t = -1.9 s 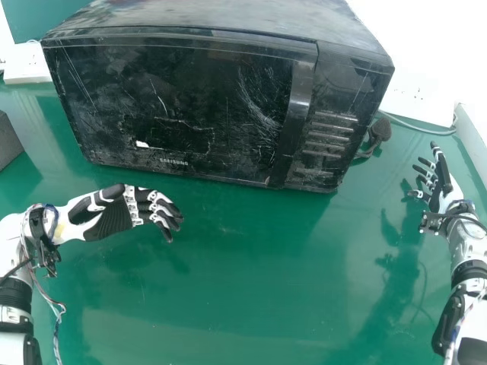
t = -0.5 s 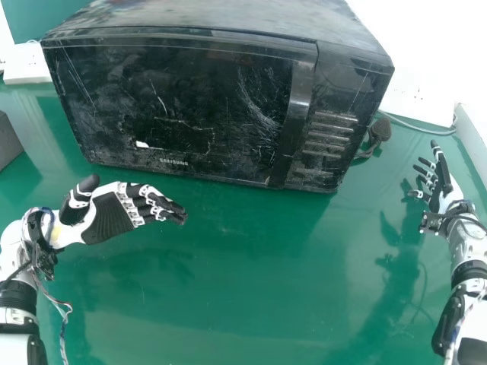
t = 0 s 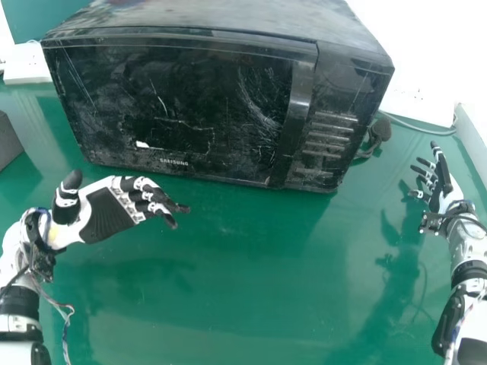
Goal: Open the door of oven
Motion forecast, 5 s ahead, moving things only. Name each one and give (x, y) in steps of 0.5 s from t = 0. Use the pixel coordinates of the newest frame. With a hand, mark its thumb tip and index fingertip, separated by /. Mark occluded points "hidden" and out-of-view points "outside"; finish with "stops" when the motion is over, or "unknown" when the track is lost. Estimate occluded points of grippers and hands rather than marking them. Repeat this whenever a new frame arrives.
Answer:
left hand: (78, 173)/(177, 208) (59, 163)/(170, 177) (50, 160)/(169, 165) (48, 148)/(168, 149) (46, 136)/(167, 133) (74, 114)/(189, 117) (103, 96)/(210, 106) (122, 89)/(220, 102) (146, 90)/(231, 102) (176, 98)/(244, 108) (195, 100)/(256, 109)

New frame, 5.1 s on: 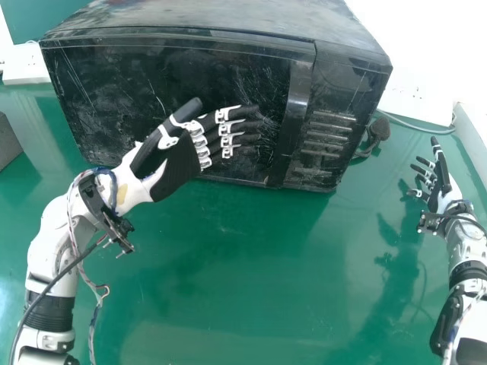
left hand: (199, 100)/(258, 109) (209, 98)/(262, 108) (220, 95)/(266, 107) (230, 93)/(270, 107) (236, 95)/(276, 111) (243, 98)/(281, 115) (253, 102)/(287, 121) (259, 104)/(290, 125) (262, 106)/(292, 128) (264, 108)/(293, 130) (265, 108)/(294, 131)

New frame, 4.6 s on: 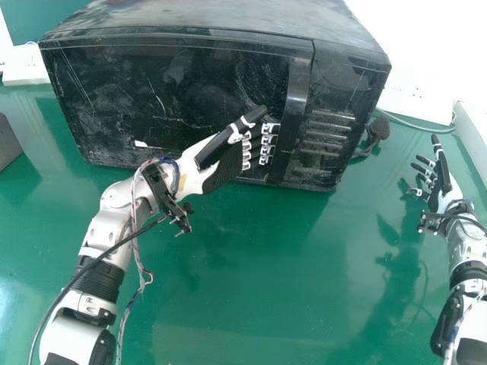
black microwave oven door: (181, 106) (181, 106) (181, 106) (181, 107) (180, 107) (180, 108) (179, 109) (179, 113) (179, 115) (177, 117) (175, 121)
left hand: (265, 108)/(294, 131) (265, 108)/(294, 131) (265, 108)/(294, 131) (265, 108)/(294, 132) (264, 108)/(293, 135) (264, 109)/(293, 137) (264, 111)/(292, 141) (261, 120)/(290, 150) (260, 124)/(288, 155) (257, 127)/(288, 160) (252, 132)/(288, 171)

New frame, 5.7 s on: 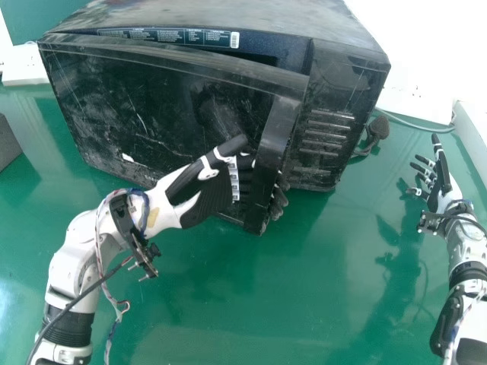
black microwave oven door: (173, 127) (170, 129) (167, 132) (164, 135) (160, 139) (154, 143) (147, 147) (140, 150) (131, 155) (123, 158) (118, 159)
left hand: (245, 138)/(288, 187) (238, 142)/(282, 192) (224, 152)/(275, 202) (215, 161)/(266, 213) (199, 173)/(254, 222) (176, 180)/(235, 234) (151, 187)/(213, 246) (133, 196)/(195, 255) (100, 212)/(163, 273) (76, 231)/(141, 284) (65, 256)/(135, 290)

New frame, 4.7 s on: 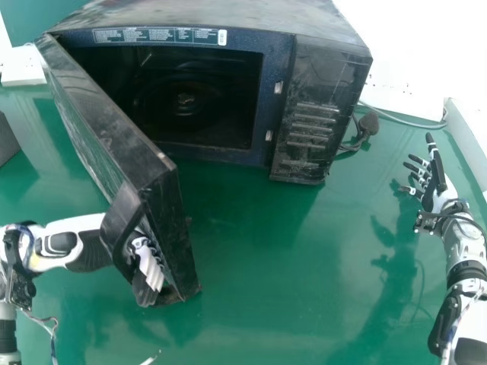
black microwave oven door: (120, 158) (116, 160) (113, 162) (105, 164) (102, 164) (95, 162) (76, 155) (47, 147) (37, 145) (37, 148) (37, 150)
left hand: (72, 239)/(138, 284) (61, 268)/(133, 294) (47, 267)/(125, 296) (28, 265)/(108, 297) (17, 260)/(99, 296) (9, 244)/(88, 283) (4, 219)/(55, 255) (0, 213)/(17, 238) outside outside outside
right hand: (428, 134)/(409, 156) (428, 133)/(409, 155) (431, 133)/(412, 155) (429, 134)/(411, 155) (428, 135)/(411, 154) (426, 137)/(410, 157) (424, 147)/(408, 167) (426, 157)/(411, 178) (429, 156)/(414, 177) (433, 152)/(417, 173) (436, 148)/(421, 168)

